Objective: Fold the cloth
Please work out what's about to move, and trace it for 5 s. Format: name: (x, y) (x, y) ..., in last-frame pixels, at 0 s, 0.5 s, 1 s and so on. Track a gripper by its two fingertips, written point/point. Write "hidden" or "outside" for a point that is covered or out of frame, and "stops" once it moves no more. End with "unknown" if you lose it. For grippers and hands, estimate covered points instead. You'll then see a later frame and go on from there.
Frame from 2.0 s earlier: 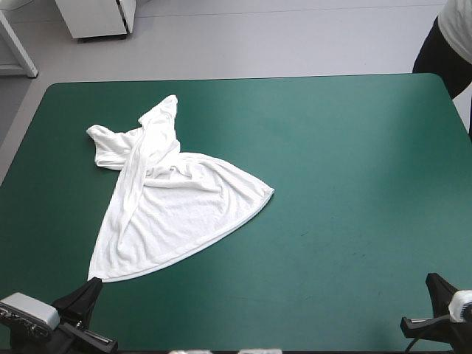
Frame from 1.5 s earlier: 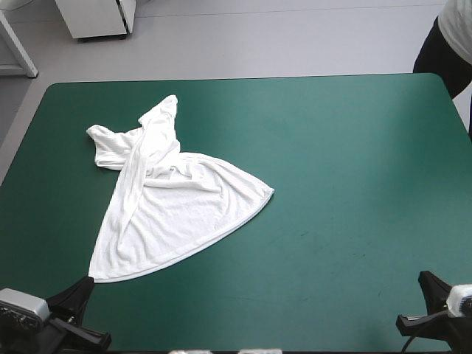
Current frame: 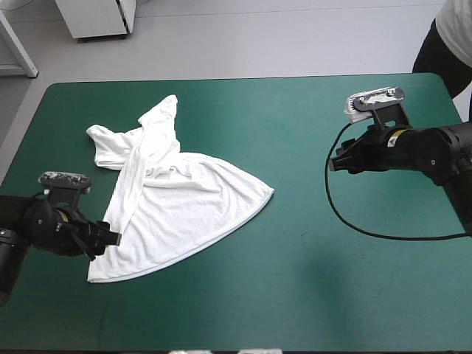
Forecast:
white T-shirt: (167, 196) (167, 196) (167, 196) (167, 196) (167, 196) (167, 196) (167, 196) (180, 188) (199, 176) (218, 164) (232, 149)
left gripper: (100, 223)/(108, 225) (93, 259)/(106, 262) (89, 263)/(111, 267) (90, 267)/(114, 272) (100, 269)/(110, 272) (103, 270)/(109, 272) (103, 270)/(109, 272) (101, 238)/(106, 241) (97, 195)/(102, 198) (93, 151)/(98, 155) (74, 107)/(79, 112)
right gripper: (340, 150)/(350, 144) (335, 153)/(347, 147) (317, 158)/(331, 162) (297, 163)/(312, 175) (269, 169)/(284, 179) (251, 183)/(264, 195) (254, 190)/(261, 195) (274, 169)/(279, 170) (299, 140)/(304, 139) (323, 110)/(328, 107) (384, 45)/(389, 38)

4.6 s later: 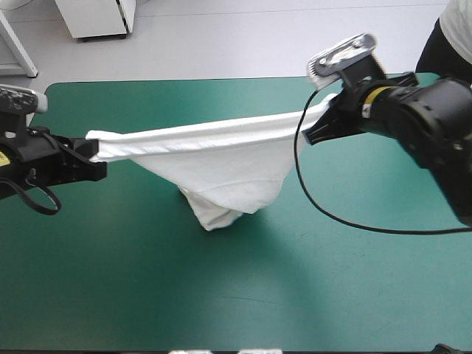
white T-shirt: (223, 161) (221, 150) (215, 124) (234, 80) (240, 69) (239, 101) (245, 163) (251, 206) (256, 219) stops
left gripper: (92, 142)/(97, 145) outside outside outside outside (139, 73)/(144, 76) (133, 217)/(139, 220) (132, 285)/(138, 286) (127, 293)/(144, 286) (140, 236)/(160, 234) (154, 183)/(176, 186)
right gripper: (329, 103)/(334, 100) (399, 34)/(404, 26) outside outside outside (347, 90)/(352, 90) (354, 219)/(360, 220) (362, 290)/(369, 291) (358, 289)/(377, 291) (352, 228)/(373, 227) (346, 170)/(368, 166)

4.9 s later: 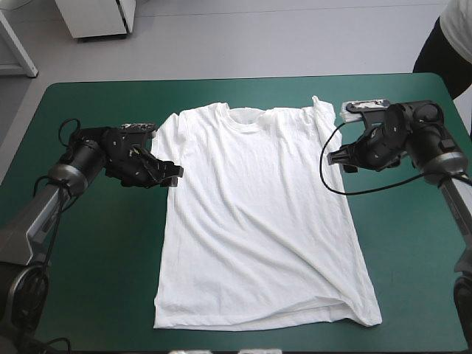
white T-shirt: (256, 220) (256, 220) (256, 220) (256, 220) (256, 220) (257, 216) (250, 174) (244, 101) (254, 87) (255, 143) (250, 186)
left gripper: (153, 181)/(175, 184) (160, 194)/(183, 195) (167, 191)/(172, 192) (169, 189)/(174, 191) (171, 189)/(176, 190) (156, 162)/(161, 163) (138, 91)/(143, 94) (142, 28)/(147, 31) (156, 44)/(162, 46) (158, 138)/(163, 140) (148, 215)/(153, 217)
right gripper: (347, 170)/(369, 167) (341, 166)/(365, 161) (333, 174)/(359, 169) (326, 177)/(346, 174) (325, 178)/(333, 177) (333, 149)/(339, 149) (339, 107)/(345, 106) (344, 36)/(350, 35) (345, 45)/(350, 44) (337, 134)/(343, 135) (340, 211)/(346, 211)

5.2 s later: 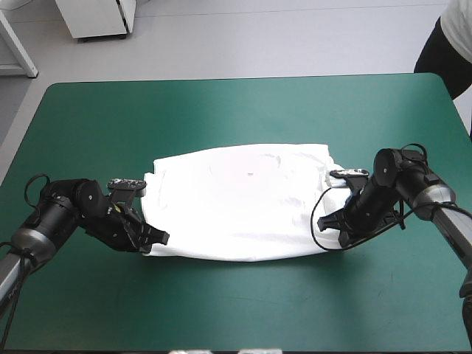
left gripper: (143, 249)/(148, 251) (128, 265)/(145, 262) (122, 203)/(139, 199) (120, 171)/(138, 174) (119, 160)/(139, 170) (119, 161)/(139, 171) (121, 179)/(140, 185) (126, 219)/(144, 215) (130, 259)/(148, 245) (134, 274)/(153, 262) (136, 264)/(158, 266)
right gripper: (342, 245)/(348, 246) (340, 248)/(358, 245) (358, 200)/(381, 198) (350, 185)/(374, 184) (340, 187)/(356, 186) (327, 185)/(333, 184) (317, 178)/(324, 181) (331, 175)/(340, 186) (345, 172)/(357, 192) (353, 181)/(365, 206) (353, 203)/(366, 228)

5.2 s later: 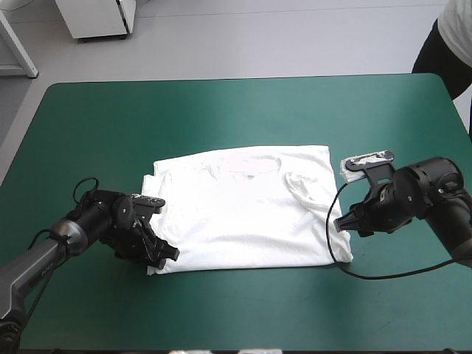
white T-shirt: (245, 210) (245, 210) (245, 210) (245, 210) (244, 209) (246, 198) (244, 192) stops
left gripper: (137, 260)/(160, 267) (144, 262)/(156, 266) (148, 263)/(154, 265) (148, 262)/(154, 264) (148, 254)/(153, 256) (143, 201)/(148, 205) (152, 180)/(157, 183) (161, 190)/(167, 192) (148, 194)/(167, 190) (155, 160)/(172, 171) (203, 174)/(222, 177)
right gripper: (353, 210)/(366, 235) (343, 232)/(355, 252) (338, 247)/(347, 260) (340, 255)/(346, 255) (340, 244)/(346, 245) (343, 196)/(348, 197) (334, 156)/(339, 158) (319, 157)/(325, 159) (318, 149)/(329, 167) (367, 140)/(377, 166) (383, 133)/(386, 158)

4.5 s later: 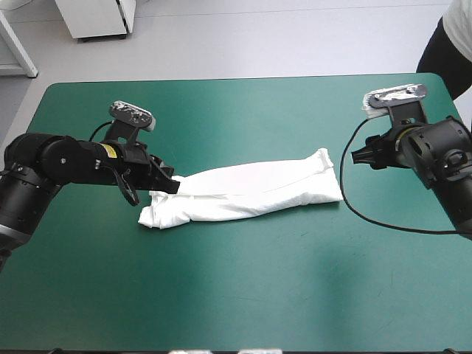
white T-shirt: (241, 192) (241, 192) (241, 192) (241, 192) (241, 192) (239, 192) (239, 188) (237, 180) (220, 182) (200, 199) (199, 204)
left gripper: (155, 160)/(173, 170) (204, 174)/(222, 177) (225, 185)/(236, 187) (238, 191)/(245, 193) (239, 192)/(246, 193) (239, 192)/(246, 193) (239, 192)/(246, 193) (223, 179)/(229, 181) (136, 121)/(142, 124) (52, 100)/(58, 103) (49, 100)/(55, 103)
right gripper: (368, 140)/(378, 166) (383, 133)/(386, 158) (356, 140)/(359, 159) (335, 148)/(338, 165) (324, 159)/(325, 175) (311, 174)/(313, 182) (307, 160)/(309, 166) (300, 144)/(302, 150) (259, 150)/(261, 156) (199, 182)/(202, 188) (187, 170)/(192, 176)

